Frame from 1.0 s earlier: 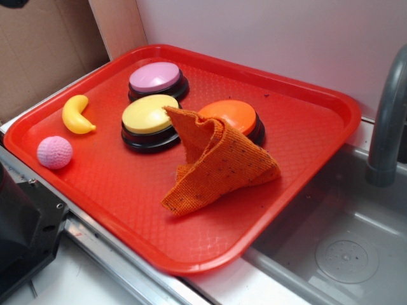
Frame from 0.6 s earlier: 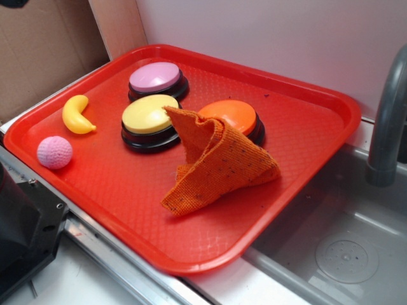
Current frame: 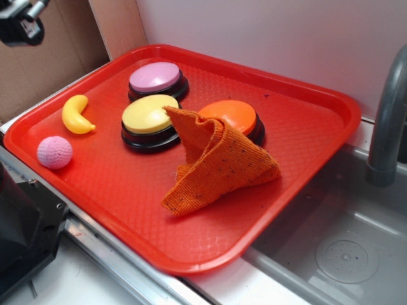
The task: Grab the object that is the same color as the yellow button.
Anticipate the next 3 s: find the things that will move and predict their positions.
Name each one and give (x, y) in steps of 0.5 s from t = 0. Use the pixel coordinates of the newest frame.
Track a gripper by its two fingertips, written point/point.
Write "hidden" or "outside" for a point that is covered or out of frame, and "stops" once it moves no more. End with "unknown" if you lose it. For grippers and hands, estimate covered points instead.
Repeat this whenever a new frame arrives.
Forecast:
yellow toy banana: (75, 116) (75, 116) (75, 116) (75, 116) (75, 116) (72, 110) (66, 95)
robot's right gripper: outside/(29, 42) outside/(49, 71) (22, 110)/(67, 96) (50, 116)/(91, 100) (57, 123)/(92, 110) (65, 117)/(91, 109) (67, 79)/(94, 80)

